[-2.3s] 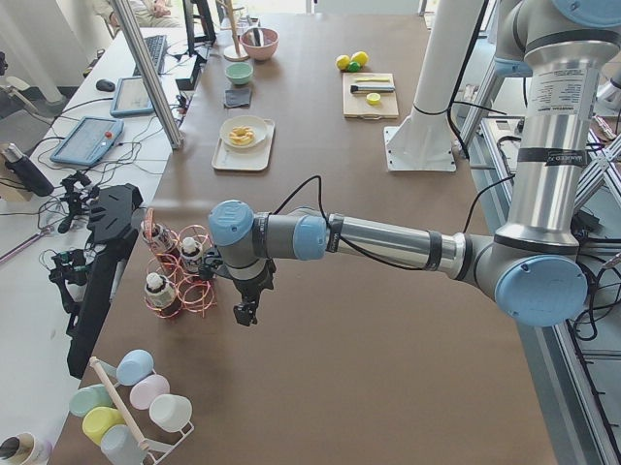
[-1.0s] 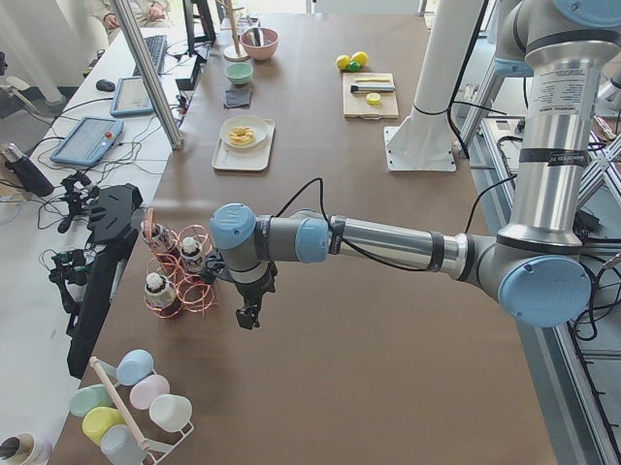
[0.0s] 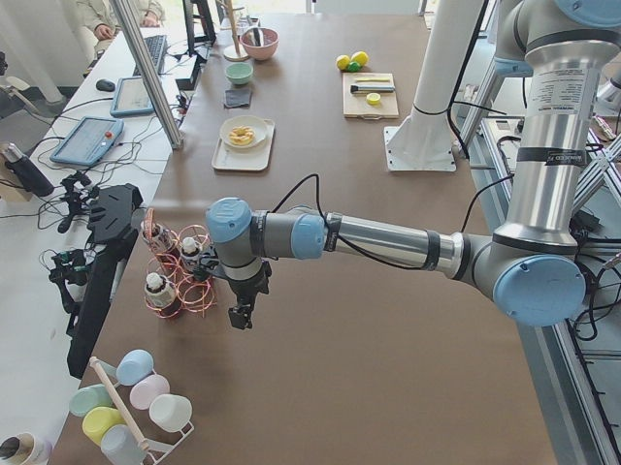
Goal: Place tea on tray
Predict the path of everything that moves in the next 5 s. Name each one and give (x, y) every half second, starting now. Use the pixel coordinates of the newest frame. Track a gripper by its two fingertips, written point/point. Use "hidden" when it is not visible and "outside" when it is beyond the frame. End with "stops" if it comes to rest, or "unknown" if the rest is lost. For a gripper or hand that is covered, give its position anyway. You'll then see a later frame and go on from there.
robot's left gripper: (248, 326)/(264, 295) (248, 327)/(263, 296) (247, 326)/(263, 294) (251, 334)/(267, 302) (255, 339)/(271, 306) (254, 335)/(270, 302) (248, 287)/(259, 256) (229, 258)/(242, 233) (197, 253)/(210, 230) (183, 250)/(195, 225) (178, 255)/(189, 232)

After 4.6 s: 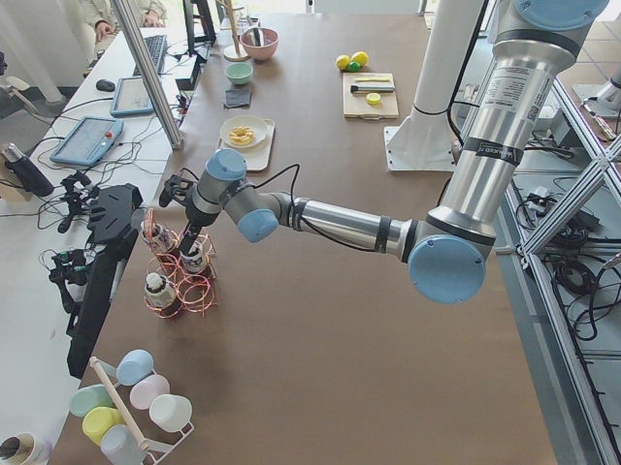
tea bottle with white cap: (195, 260) (195, 260) (195, 260) (193, 251) (189, 237) (186, 223) (199, 202) (226, 175) (253, 147) (278, 130) (300, 128)
robot's left gripper: (182, 251)/(194, 226) (178, 255)/(189, 233) (180, 255)/(190, 235) (183, 252)/(188, 240) (174, 246)/(179, 237) (160, 220)/(164, 210) (171, 179)/(175, 169) (187, 149)/(190, 141) (233, 124)/(234, 117) (280, 107)/(280, 101) (308, 104)/(308, 99)

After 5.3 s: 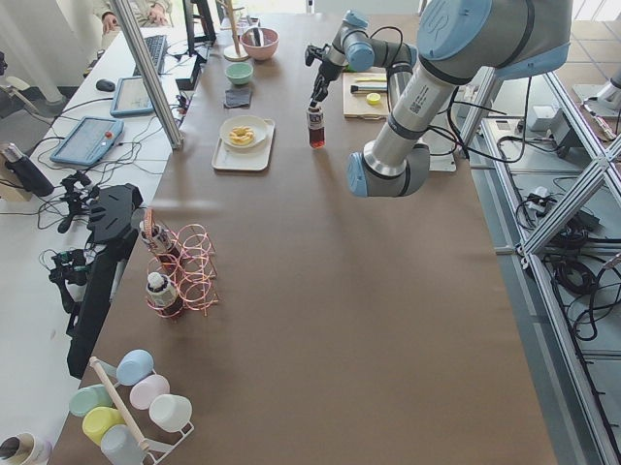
robot's left gripper: (311, 108)/(311, 104) (313, 110)/(313, 105) (314, 111)/(314, 103) (314, 105)/(314, 91) (282, 115)/(286, 101) (239, 172)/(253, 158) (237, 230)/(255, 212) (246, 267)/(264, 245) (248, 278)/(265, 255) (246, 286)/(264, 262) (245, 291)/(264, 266)
robot's right gripper: (309, 6)/outside (309, 7)/outside (309, 7)/outside (310, 7)/outside (308, 7)/outside (296, 12)/(298, 5) (290, 29)/(293, 23) (290, 52)/(292, 45) (307, 80)/(309, 70) (319, 98)/(319, 85) (316, 107)/(316, 93)

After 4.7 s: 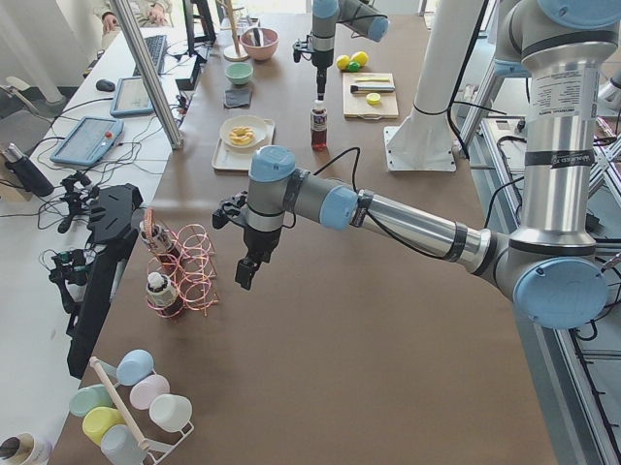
tea bottle with white cap: (318, 127) (318, 127) (318, 127) (318, 127) (318, 127) (317, 124) (305, 122) (284, 120) (264, 119) (251, 124) (239, 130)
robot's left gripper: (246, 288)/(264, 263) (245, 291)/(264, 267) (244, 291)/(263, 267) (243, 291)/(261, 266) (242, 290)/(261, 266) (241, 290)/(259, 266) (237, 290)/(256, 265) (236, 292)/(255, 268) (241, 323)/(260, 294) (245, 355)/(263, 321) (247, 359)/(263, 324)
robot's right gripper: (319, 101)/(319, 88) (315, 109)/(315, 96) (313, 110)/(314, 99) (314, 110)/(314, 101) (316, 110)/(316, 101) (316, 109)/(316, 104) (308, 92)/(309, 88) (284, 89)/(286, 83) (260, 99)/(261, 94) (249, 106)/(251, 101) (232, 109)/(234, 103)

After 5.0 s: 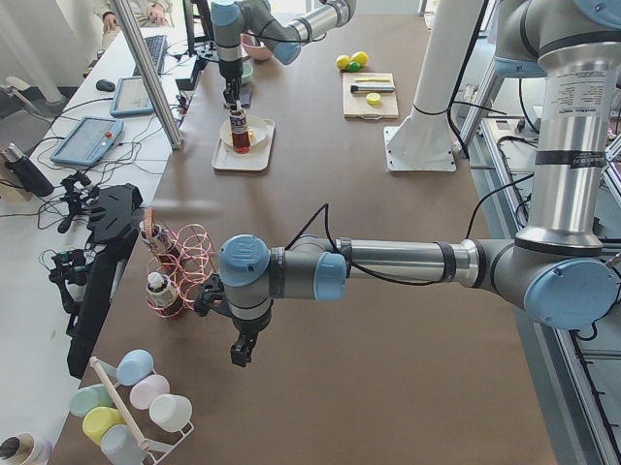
robot's left gripper: (247, 359)/(263, 324) (246, 359)/(262, 324) (241, 358)/(257, 322) (236, 357)/(253, 322) (235, 358)/(252, 323) (239, 375)/(253, 336) (244, 390)/(257, 348) (237, 382)/(252, 341) (228, 363)/(245, 326) (219, 338)/(236, 303) (234, 328)/(249, 294)
robot's right gripper: (233, 108)/(235, 103) (232, 117)/(234, 112) (233, 120)/(235, 114) (233, 122)/(236, 113) (231, 117)/(237, 102) (247, 83)/(253, 68) (268, 38)/(269, 25) (286, 7)/outside (297, 5)/outside stops

